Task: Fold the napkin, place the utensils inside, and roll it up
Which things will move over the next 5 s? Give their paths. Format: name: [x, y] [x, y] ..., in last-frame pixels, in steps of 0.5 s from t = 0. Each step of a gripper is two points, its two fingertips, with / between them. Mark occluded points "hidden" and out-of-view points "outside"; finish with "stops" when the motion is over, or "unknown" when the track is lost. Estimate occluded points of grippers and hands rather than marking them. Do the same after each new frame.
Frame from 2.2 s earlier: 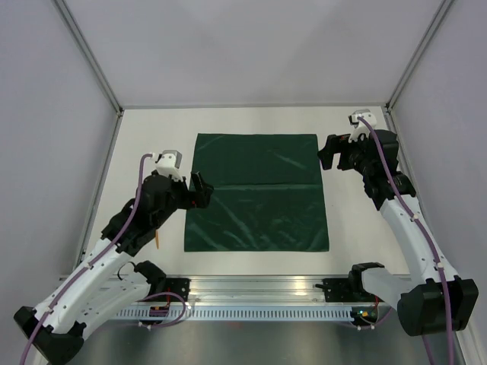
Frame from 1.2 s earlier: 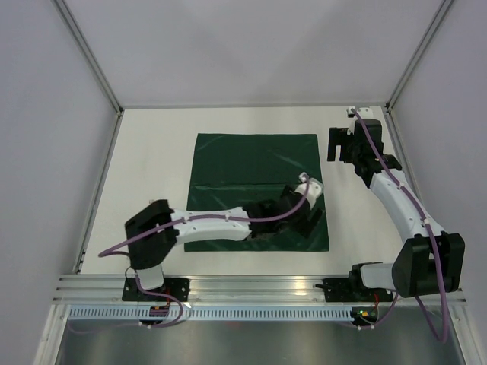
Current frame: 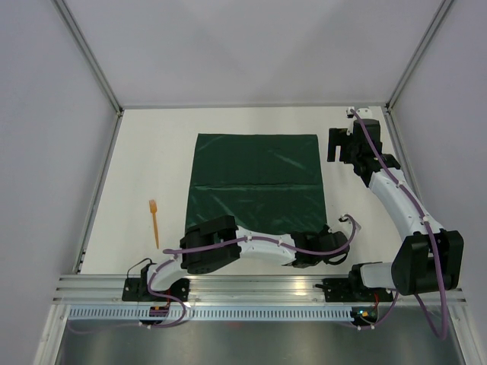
dark green cloth napkin: [257, 191] [261, 195] [260, 195] [252, 189] [244, 182] [241, 179] [240, 178] [239, 177] stops
robot's left gripper: [329, 245]/[329, 245] [334, 252]/[334, 252] [317, 223]/[317, 223] [273, 179]/[273, 179] [252, 149]/[252, 149] [234, 143]/[234, 143] [225, 140]/[225, 140] [220, 140]/[220, 140] [216, 134]/[216, 134] [214, 135]/[214, 135] [212, 135]/[212, 135]

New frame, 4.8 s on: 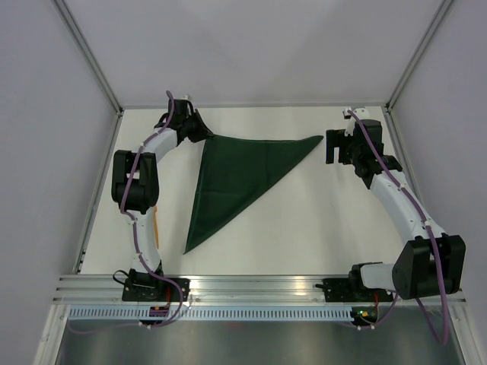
orange plastic fork: [154, 223] [154, 223] [154, 223] [154, 223] [154, 223] [154, 223] [154, 223] [158, 217] [165, 188] [203, 164] [247, 170]
robot's left gripper: [213, 135]/[213, 135] [211, 132]/[211, 132] [211, 134]/[211, 134] [199, 136]/[207, 131] [173, 156]/[183, 149] [154, 210]/[167, 198] [151, 227]/[163, 215] [157, 217]/[159, 215] [160, 192]/[160, 192] [208, 147]/[208, 147] [255, 175]/[255, 175]
robot's right gripper: [329, 152]/[356, 149] [329, 152]/[356, 150] [329, 152]/[356, 150] [329, 153]/[356, 150] [328, 154]/[354, 151] [324, 155]/[349, 152] [322, 157]/[347, 153] [322, 157]/[347, 153] [322, 158]/[346, 154] [323, 159]/[349, 155] [325, 158]/[351, 154]

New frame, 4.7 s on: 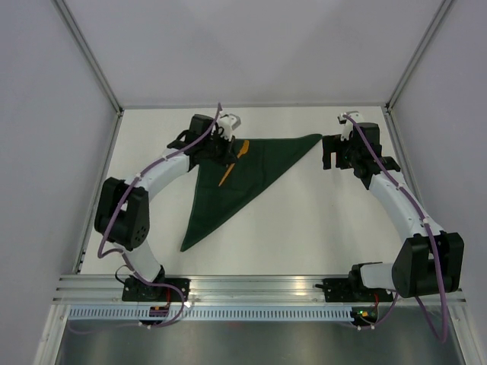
orange plastic fork: [234, 162] [258, 177] [257, 180] [257, 184] stops
robot's left gripper: [236, 160]/[236, 160] [261, 177]/[261, 177] [260, 182]/[260, 182] [261, 182]/[261, 182] [261, 186]/[261, 186] [260, 185]/[264, 187] [260, 178]/[266, 182] [204, 132]/[220, 135] [126, 168]/[144, 165] [124, 175]/[142, 172] [124, 176]/[141, 171]
robot's right gripper: [324, 158]/[350, 154] [326, 158]/[351, 154] [326, 157]/[351, 154] [326, 157]/[351, 154] [326, 157]/[351, 154] [326, 157]/[351, 154] [326, 157]/[351, 154] [270, 176]/[290, 162] [211, 245]/[217, 223] [197, 261]/[199, 239] [191, 262]/[191, 241]

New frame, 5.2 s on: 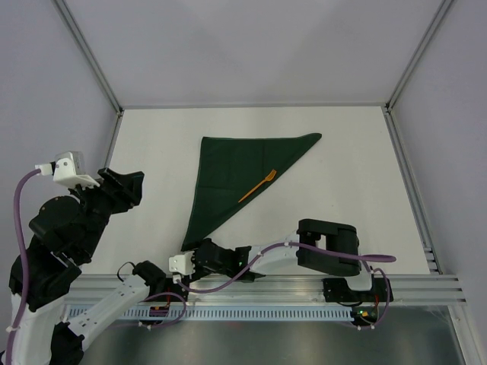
dark green cloth napkin: [237, 174] [237, 174] [237, 174] [236, 175] [237, 174] [240, 170] [244, 166] [246, 165] stops
robot's left gripper: [125, 175]/[142, 171] [126, 177]/[143, 173] [127, 178]/[144, 174] [128, 178]/[145, 174] [133, 177]/[150, 173] [152, 169]/[169, 166] [168, 166]/[185, 164] [183, 166]/[199, 165] [191, 166]/[207, 165] [196, 168]/[211, 167] [208, 175]/[223, 175]
robot's right gripper: [191, 262]/[190, 243] [186, 257]/[185, 241] [187, 245]/[187, 240] [184, 241]/[184, 240] [190, 217]/[190, 217] [223, 179]/[223, 179] [251, 166]/[251, 166] [264, 165]/[264, 165] [269, 163]/[269, 163] [269, 164]/[280, 157] [309, 134]/[321, 133]

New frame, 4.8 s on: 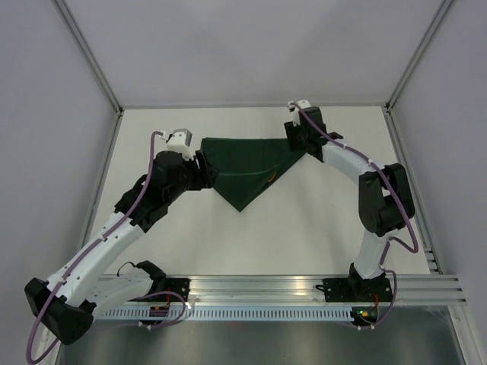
dark green cloth napkin: [247, 164] [247, 164] [247, 164] [248, 164] [247, 165] [244, 167] [240, 170] [236, 172] stops
robot's left gripper: [203, 171]/[218, 170] [212, 175]/[226, 175] [213, 177]/[227, 176] [213, 177]/[227, 176] [213, 179]/[226, 179] [214, 189]/[226, 188] [213, 203]/[221, 201] [212, 200]/[218, 198] [208, 191]/[214, 190] [205, 191]/[212, 189] [204, 190]/[212, 188]
robot's right gripper: [292, 143]/[304, 139] [314, 146]/[326, 148] [311, 140]/[323, 143] [312, 139]/[316, 141] [314, 145]/[314, 145] [302, 135]/[302, 135] [263, 148]/[263, 148] [248, 161]/[248, 161] [235, 182]/[235, 182] [233, 193]/[233, 193] [226, 200]/[230, 189]

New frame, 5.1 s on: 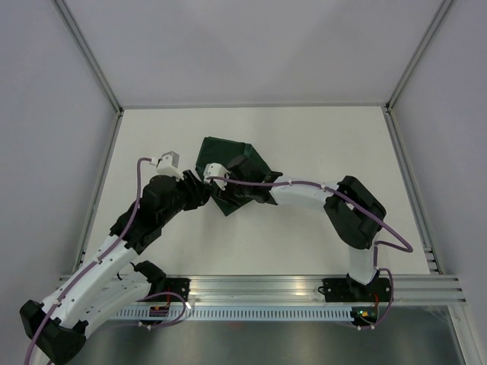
dark green cloth napkin: [234, 174] [234, 174] [234, 174] [235, 174] [242, 179] [250, 182] stops
robot's left gripper: [203, 190]/[212, 188] [220, 174]/[231, 173] [234, 179]/[242, 179] [237, 190]/[243, 191] [239, 193]/[244, 195] [248, 197]/[252, 199] [250, 198]/[254, 201] [250, 198]/[255, 201] [249, 197]/[255, 200] [247, 192]/[255, 196] [227, 145]/[240, 146]
robot's right gripper: [225, 201]/[229, 189] [259, 164]/[268, 155] [271, 167]/[279, 161] [273, 177]/[280, 172] [279, 190]/[285, 185] [283, 197]/[289, 191] [289, 187]/[293, 182] [289, 192]/[293, 188] [289, 202]/[292, 198] [289, 195]/[292, 191] [287, 197]/[292, 178]

